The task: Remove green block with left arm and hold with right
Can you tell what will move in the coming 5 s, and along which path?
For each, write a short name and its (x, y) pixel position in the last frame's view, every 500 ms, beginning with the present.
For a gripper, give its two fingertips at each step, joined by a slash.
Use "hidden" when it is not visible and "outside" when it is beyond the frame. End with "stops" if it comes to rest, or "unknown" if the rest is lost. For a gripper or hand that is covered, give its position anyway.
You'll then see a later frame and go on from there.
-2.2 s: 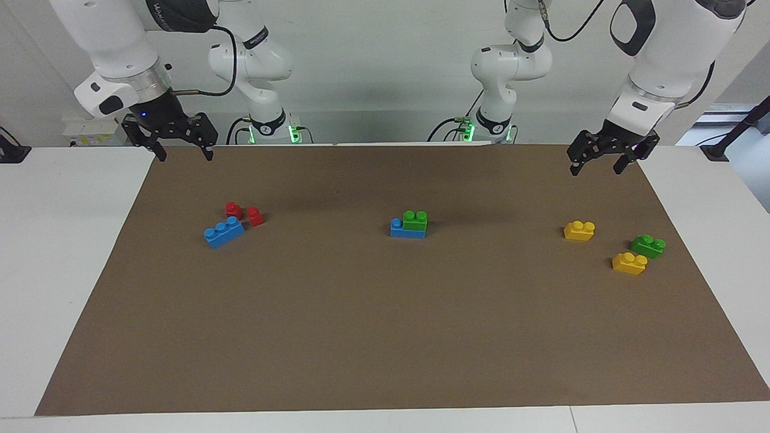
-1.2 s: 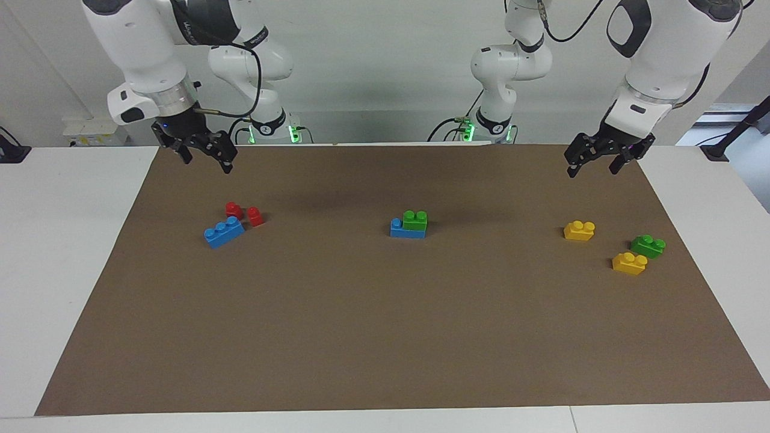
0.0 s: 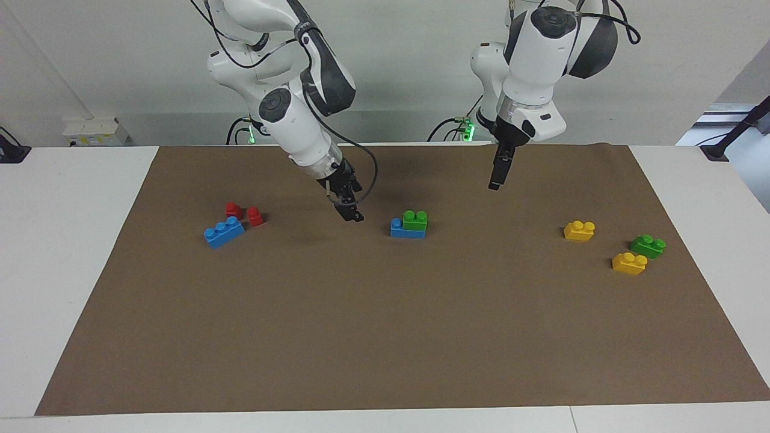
green block: (415, 220) (415, 220) (415, 220) (415, 220) (415, 219) (415, 218) (415, 218) (415, 218) (418, 214) (443, 201) (504, 197)
long blue block: (408, 229) (408, 229) (408, 229) (408, 229) (408, 228) (408, 227) (409, 227) (409, 227) (410, 227) (406, 227) (337, 238)
robot's left gripper: (495, 188)/(500, 163) (461, 194)/(458, 169) (436, 212)/(431, 187) (430, 223)/(423, 199) (429, 227)/(421, 203) (428, 230)/(420, 206) (424, 231)/(417, 207) (420, 228)/(418, 217) (420, 225)/(418, 216) (442, 206)/(439, 197) (514, 205)/(513, 195)
robot's right gripper: (359, 192)/(360, 220) (383, 203)/(384, 229) (391, 213)/(391, 237) (395, 215)/(396, 239) (397, 223)/(398, 236) (398, 225)/(398, 234) (398, 225)/(398, 234) (398, 226)/(398, 235) (398, 227)/(398, 236) (398, 227)/(399, 236) (327, 236)/(328, 247)

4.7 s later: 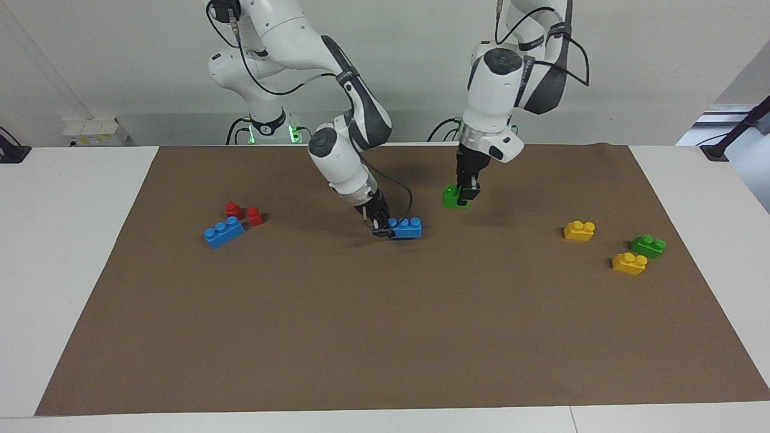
green block: (456, 196) (525, 197) (556, 209) (569, 241) (569, 261) stops
long blue block: (404, 227) (308, 243) (255, 252) (247, 256) stops
robot's left gripper: (460, 205)/(458, 196) (533, 206)/(532, 197) (563, 219)/(564, 210) (576, 252)/(577, 243) (574, 270)/(576, 260) (576, 275)/(576, 265) (585, 284)/(589, 258) (592, 263)/(607, 241) (595, 222)/(624, 209) (590, 163)/(628, 158) (592, 150)/(630, 146)
robot's right gripper: (393, 227)/(393, 236) (296, 244)/(297, 255) (243, 255)/(243, 265) (237, 257)/(237, 268) (239, 253)/(238, 270) (234, 239)/(238, 265) (212, 193)/(232, 210) (183, 160)/(221, 165) (180, 161)/(221, 162) (168, 163)/(212, 164) (168, 164)/(212, 165)

